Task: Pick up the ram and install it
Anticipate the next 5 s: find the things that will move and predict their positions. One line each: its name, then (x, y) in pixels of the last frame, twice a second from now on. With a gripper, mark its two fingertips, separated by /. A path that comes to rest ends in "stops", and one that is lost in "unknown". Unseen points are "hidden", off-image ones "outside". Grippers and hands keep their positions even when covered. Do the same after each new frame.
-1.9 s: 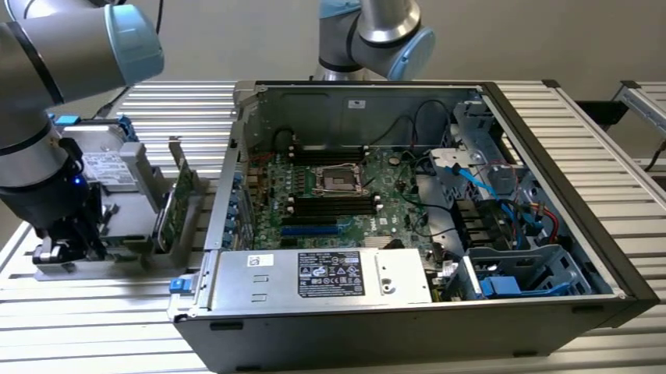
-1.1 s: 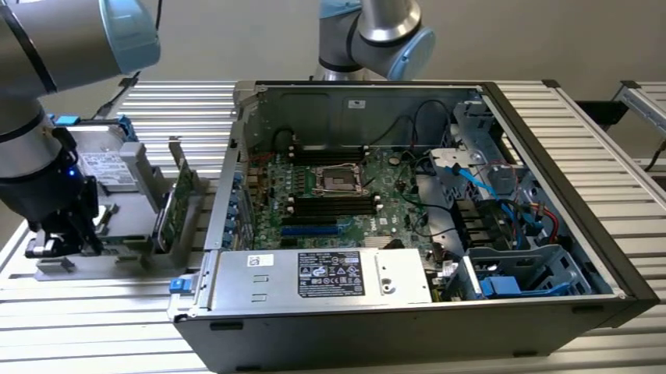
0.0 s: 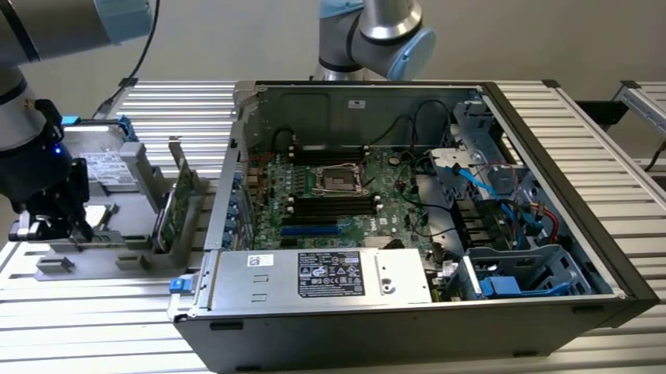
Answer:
green RAM stick: (78, 240) (77, 232) (76, 223) (75, 214) (75, 203) (77, 192) (81, 182) (88, 173) (102, 169) (118, 166) (134, 163)
gripper: (82, 235)/(81, 238) (83, 228)/(82, 230) (85, 221)/(84, 223) (86, 212)/(85, 214) (87, 202)/(86, 204) (90, 190)/(89, 193) (94, 180)/(93, 182) (102, 172)/(101, 174) (117, 167)/(115, 170) (133, 165)/(132, 167) (150, 162)/(149, 164)

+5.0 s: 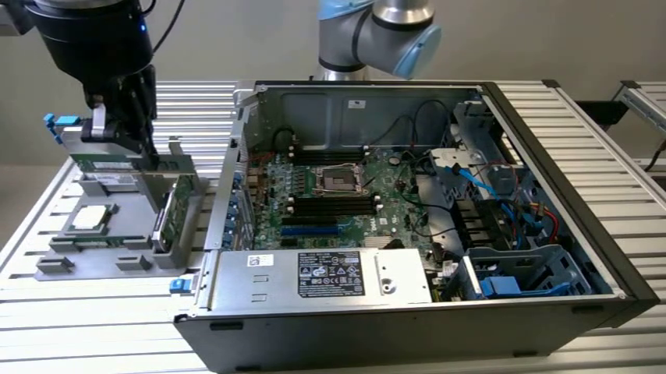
green RAM stick: (134, 163) (150, 159) (166, 156) (182, 152) (199, 149) (216, 146) (233, 143) (250, 140) (267, 138) (283, 136) (299, 135)
gripper: (150, 162)/(149, 164) (165, 158)/(165, 161) (182, 155)/(181, 157) (199, 151)/(198, 154) (215, 148)/(214, 150) (230, 145)/(230, 148) (246, 143)/(246, 145) (262, 139)/(262, 141) (282, 138)/(282, 140) (302, 138)/(302, 140) (321, 137)/(321, 139)

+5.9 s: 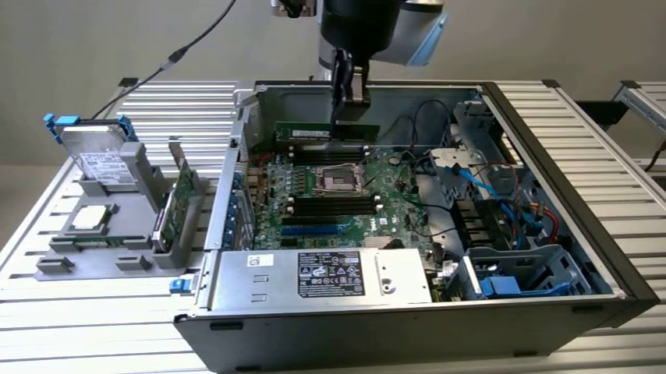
green RAM stick: (327, 132) (328, 131) (330, 133) (333, 136) (338, 136) (341, 136) (341, 136) (341, 136) (341, 137) (341, 141) (341, 147)
gripper: (338, 131)/(338, 133) (339, 130)/(339, 132) (341, 133)/(341, 135) (343, 135)/(344, 137) (351, 135)/(351, 137) (352, 135)/(352, 136) (352, 135)/(352, 136) (352, 135)/(352, 136) (352, 135)/(352, 137) (351, 140)/(352, 142) (350, 146)/(351, 147)

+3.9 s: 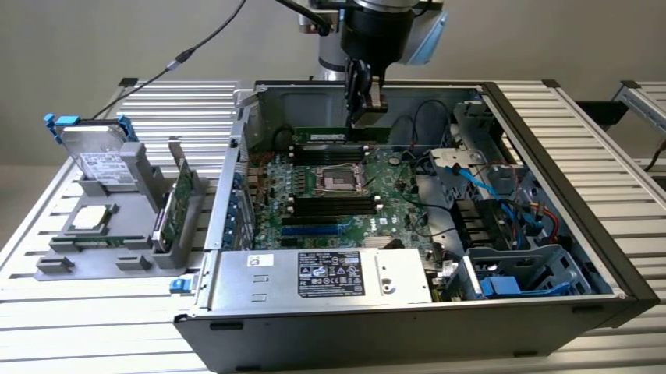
green RAM stick: (341, 136) (341, 140) (341, 145) (340, 152) (340, 158) (339, 164) (338, 171) (338, 176) (337, 180) (337, 184) (337, 188)
gripper: (352, 135)/(352, 136) (351, 139)/(352, 141) (351, 144)/(351, 146) (350, 151)/(350, 153) (349, 157)/(349, 158) (348, 163)/(349, 165) (348, 170)/(348, 172) (347, 175)/(348, 176) (347, 179)/(347, 181) (346, 183)/(346, 185) (345, 187)/(346, 189)

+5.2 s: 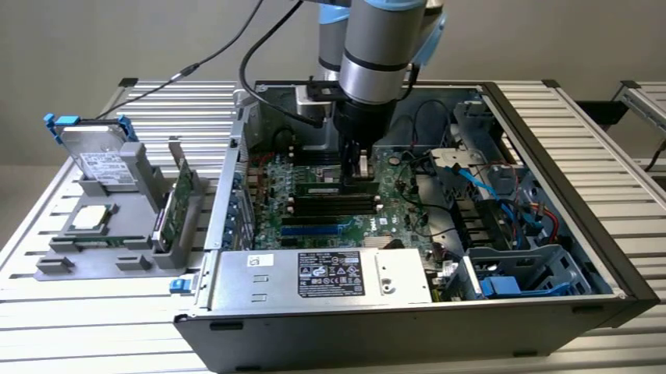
gripper: (345, 188)/(345, 190) (344, 192)/(345, 194) (344, 196)/(344, 198) (344, 197)/(344, 199) stops

